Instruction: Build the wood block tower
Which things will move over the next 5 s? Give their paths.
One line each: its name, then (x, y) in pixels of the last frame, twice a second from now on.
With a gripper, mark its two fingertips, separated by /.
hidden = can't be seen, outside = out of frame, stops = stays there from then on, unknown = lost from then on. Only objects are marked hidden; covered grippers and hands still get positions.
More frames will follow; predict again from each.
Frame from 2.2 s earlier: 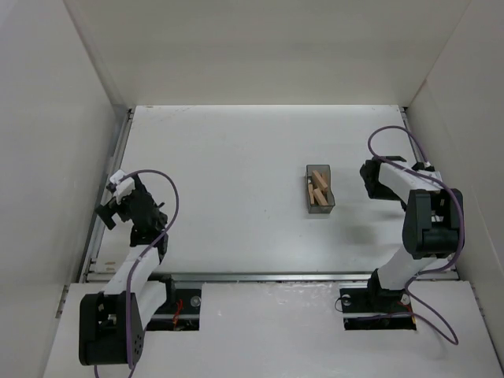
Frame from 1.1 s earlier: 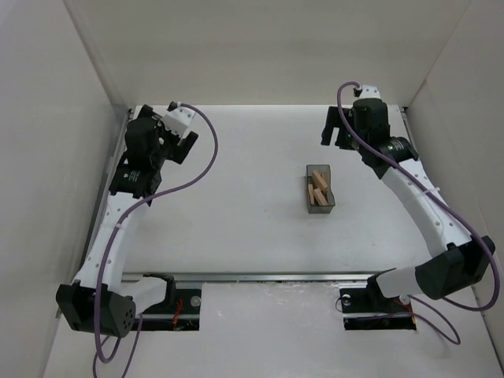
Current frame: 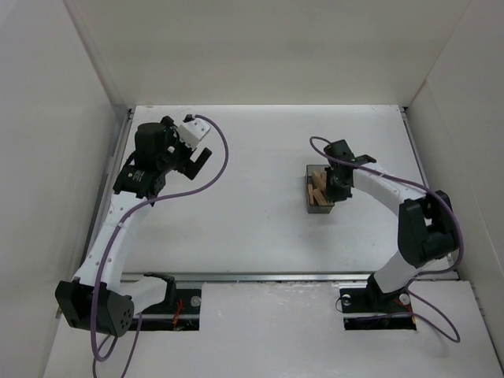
smoky plastic bin: (320, 189) (322, 182) (317, 185) (317, 189) (317, 189) (317, 186) (316, 186) (314, 187) (313, 186) (321, 182) (331, 178)
wood block: (320, 197) (319, 190) hidden (280, 225) stops
wood block: (320, 180) (319, 174) hidden (290, 194) stops
wood block: (311, 194) (313, 187) hidden (299, 192) stops
wood block: (324, 182) hidden hidden hidden (314, 184) (315, 181) (314, 181) (312, 182) hidden hidden hidden
robot's right gripper: (331, 200)/(333, 201) (336, 191)/(336, 191) (319, 196)/(330, 189) (305, 178)/(330, 170) (308, 180)/(329, 171) (311, 178)/(325, 172) (310, 176)/(327, 170) (307, 176)/(326, 168) (309, 182)/(321, 177) (318, 174)/(330, 170) (336, 171)/(346, 167)

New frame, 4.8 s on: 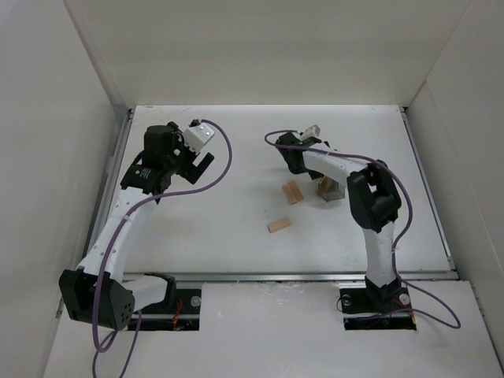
smoky plastic bin: (328, 180) (337, 176) (346, 178) (352, 182) (358, 187) (358, 187) (358, 187) (365, 190) stops
robot's left gripper: (176, 145)/(200, 166) (175, 145)/(199, 166) (176, 146)/(200, 167) (177, 147)/(201, 167) (177, 149)/(201, 170) (177, 150)/(203, 169) (180, 147)/(208, 159) (205, 158)/(227, 178) (266, 188)/(274, 215) (286, 205)/(291, 229) (279, 216)/(282, 233)
robot's right gripper: (331, 172)/(342, 168) (341, 169)/(353, 167) (348, 175)/(361, 179) (349, 174)/(361, 181) (365, 177)/(379, 186) (342, 162)/(358, 166) (325, 186)/(338, 188) (343, 190)/(356, 194) (342, 150)/(366, 158) (340, 143)/(363, 153) (342, 144)/(365, 153)

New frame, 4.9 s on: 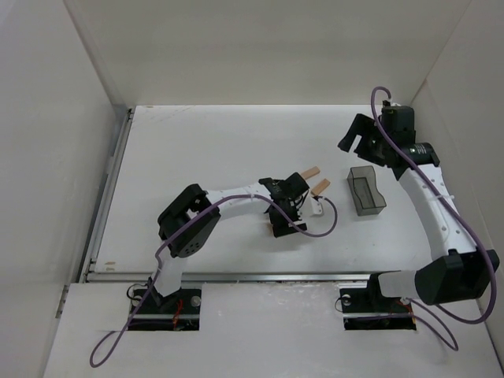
wood block: (280, 225) hidden (293, 154) hidden hidden hidden hidden hidden (265, 176) (258, 185) (257, 189)
robot's left gripper: (279, 214)/(282, 235) (273, 215)/(275, 221) (276, 153)/(279, 160) (289, 169)/(292, 176) (284, 175)/(287, 182) (280, 173)/(284, 179) (280, 176)/(283, 182) (268, 165)/(284, 195) (213, 171)/(241, 191) (198, 176)/(228, 190) (198, 175)/(228, 189)
robot's right gripper: (340, 144)/(363, 153) (341, 142)/(364, 150) (325, 141)/(345, 144) (304, 153)/(320, 151) (289, 168)/(299, 166) (284, 177)/(287, 176) (280, 178)/(284, 176) (283, 170)/(286, 169) (265, 173)/(269, 173) (258, 182)/(262, 182) (257, 187)/(260, 187)

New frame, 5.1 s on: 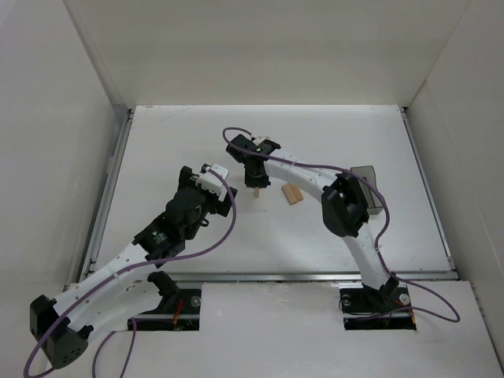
wood block: hidden hidden hidden hidden hidden (320, 187) (320, 187) (320, 187) (319, 187) (317, 173) (310, 154)
robot's left gripper: (198, 175)/(228, 189) (199, 175)/(229, 189) (199, 174)/(229, 189) (199, 174)/(228, 189) (198, 174)/(228, 188) (197, 173)/(227, 188) (202, 173)/(230, 190) (201, 173)/(229, 190) (201, 173)/(229, 190) (213, 167)/(239, 188) (271, 147)/(278, 185)
robot's right gripper: (257, 187)/(260, 187) (251, 187)/(264, 187) (253, 188)/(260, 188) (251, 189)/(259, 189) (247, 184)/(266, 184) (308, 141)/(327, 151) (310, 178)/(325, 186) (317, 183)/(329, 191) (317, 186)/(323, 189) (315, 164)/(322, 166) (301, 170)/(306, 164)

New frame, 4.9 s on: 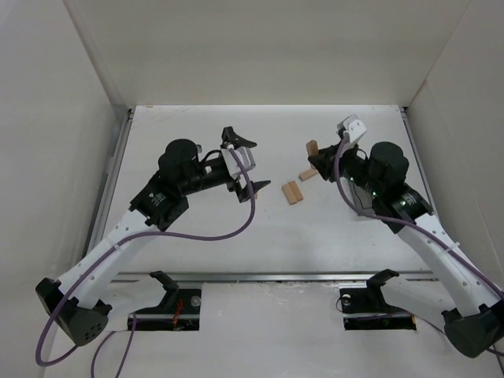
wood block: (313, 150) (303, 165) (294, 180) (289, 187) (285, 186) (279, 185) (273, 187) stops
robot's left gripper: (258, 145)/(271, 182) (289, 167)/(286, 200) (290, 178)/(287, 196) (289, 182)/(288, 191) (286, 177)/(286, 186) (279, 176)/(281, 182) (277, 183)/(278, 190) (280, 188)/(281, 195) (277, 188)/(278, 194) stops
robot's right gripper: (308, 157)/(314, 152) (291, 185)/(294, 177) (287, 191)/(289, 182) (286, 194)/(288, 185) (286, 196)/(297, 169) (324, 155)/(354, 148) (346, 154)/(377, 156) stops

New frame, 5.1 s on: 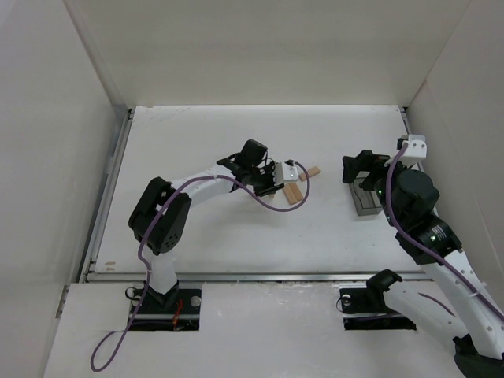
wood block: (310, 173) (310, 173) (310, 173) (310, 173) (310, 173) (310, 173) (310, 173) (310, 173) (303, 140) (292, 167) (286, 187)
robot's left gripper: (275, 186)/(276, 192) (274, 185)/(275, 194) (274, 185)/(275, 196) (269, 167)/(272, 184) (247, 151)/(255, 168) (204, 154)/(226, 168) (199, 154)/(222, 168) (198, 153)/(221, 167) (210, 154)/(229, 171) (246, 161)/(252, 188) (268, 164)/(269, 188)
robot's right gripper: (346, 155)/(376, 158) (345, 156)/(375, 158) (341, 156)/(371, 158) (327, 143)/(356, 150) (313, 142)/(337, 156) (304, 168)/(320, 179) (305, 171)/(317, 181) (308, 174)/(313, 177) (302, 145)/(309, 143) (295, 175)/(298, 168) (288, 194)/(289, 186)

